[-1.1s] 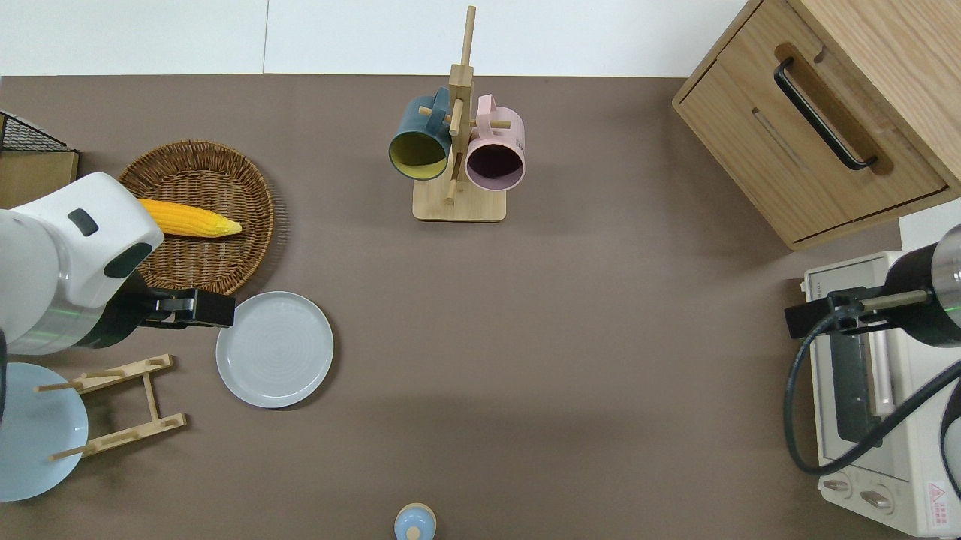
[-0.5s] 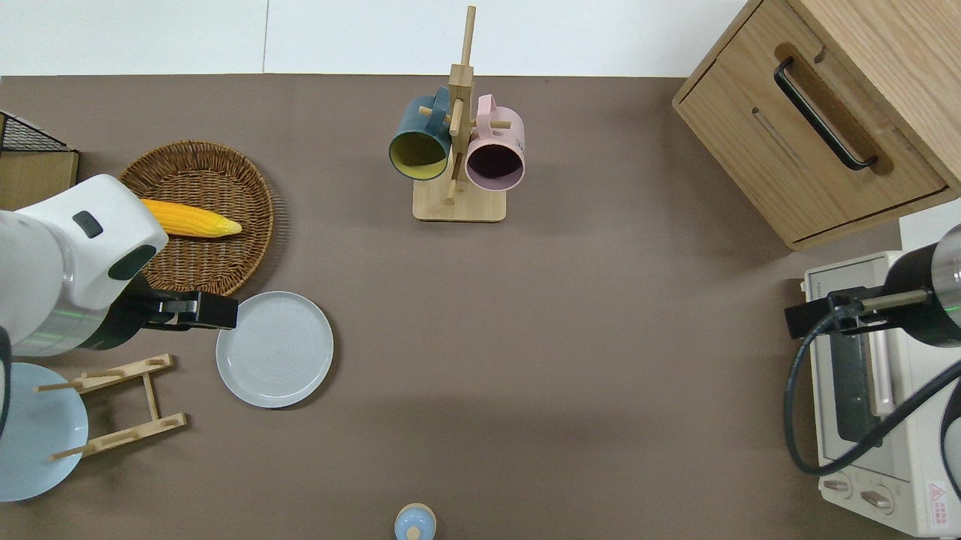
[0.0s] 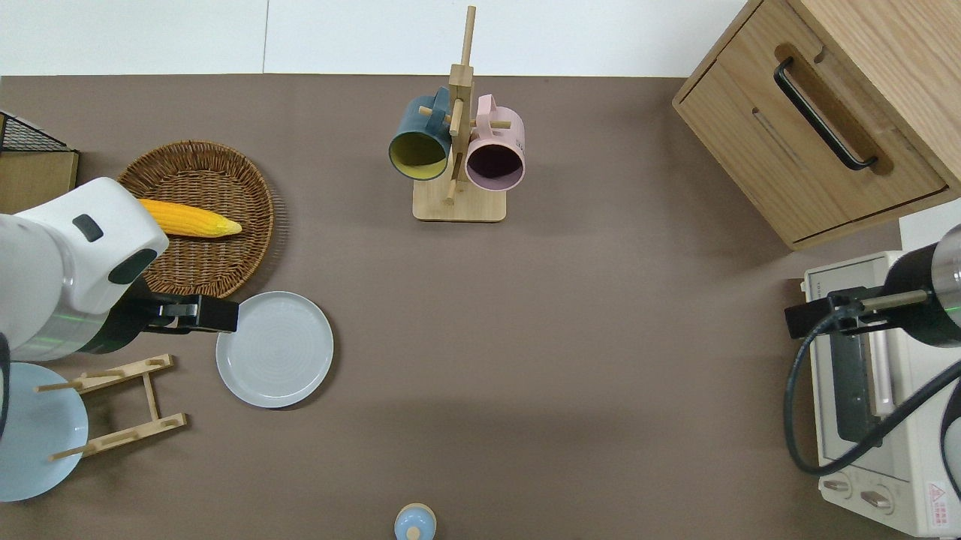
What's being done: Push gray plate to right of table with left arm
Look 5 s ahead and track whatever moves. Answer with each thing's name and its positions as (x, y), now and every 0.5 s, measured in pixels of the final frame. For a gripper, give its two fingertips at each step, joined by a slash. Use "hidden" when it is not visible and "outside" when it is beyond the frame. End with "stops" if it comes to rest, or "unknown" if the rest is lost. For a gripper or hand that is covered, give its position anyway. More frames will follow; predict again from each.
gray plate: (275, 349) (275, 349) (275, 349) (275, 349) (275, 349) (275, 349) (278, 356) (300, 366) (349, 368) (398, 369) (453, 373)
robot's left gripper: (228, 323)/(144, 323) (224, 332)/(142, 333) (230, 353)/(153, 356) (242, 359)/(175, 364) (239, 370)/(179, 375) (250, 375)/(196, 378) (254, 378)/(220, 379) (242, 376)/(235, 377) (278, 375)/(271, 375) (352, 381)/(345, 382) (415, 393)/(408, 394)

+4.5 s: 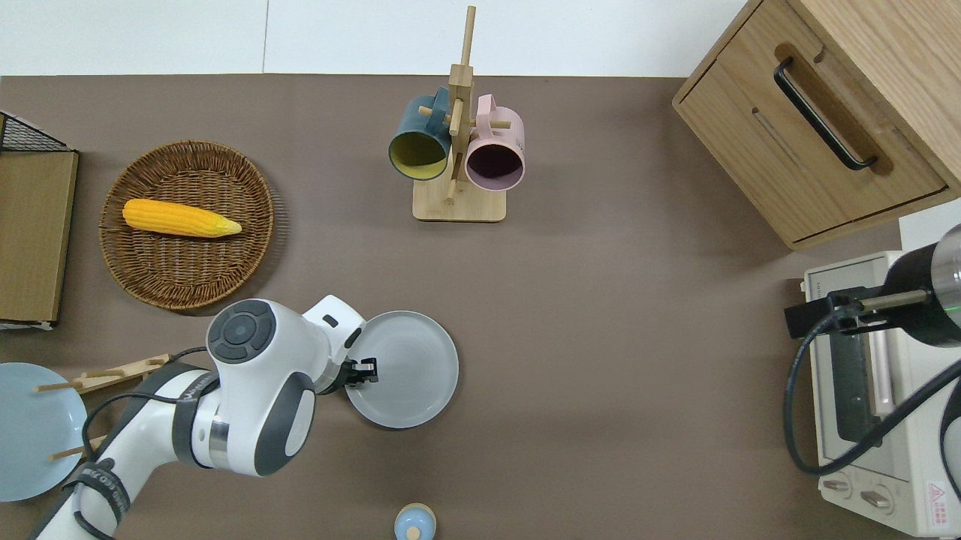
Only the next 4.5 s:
gray plate: (401, 369) (457, 373) (512, 377) (567, 381) (596, 376) (607, 374) stops
robot's left gripper: (357, 381)/(350, 382) (418, 393)/(412, 395) (470, 402)/(463, 404) (521, 397)/(515, 399) (550, 395)/(546, 396) (568, 387)/(535, 397) (567, 380)/(516, 393) (500, 358)/(441, 366) (399, 336)/(335, 339) (306, 320)/(237, 316)

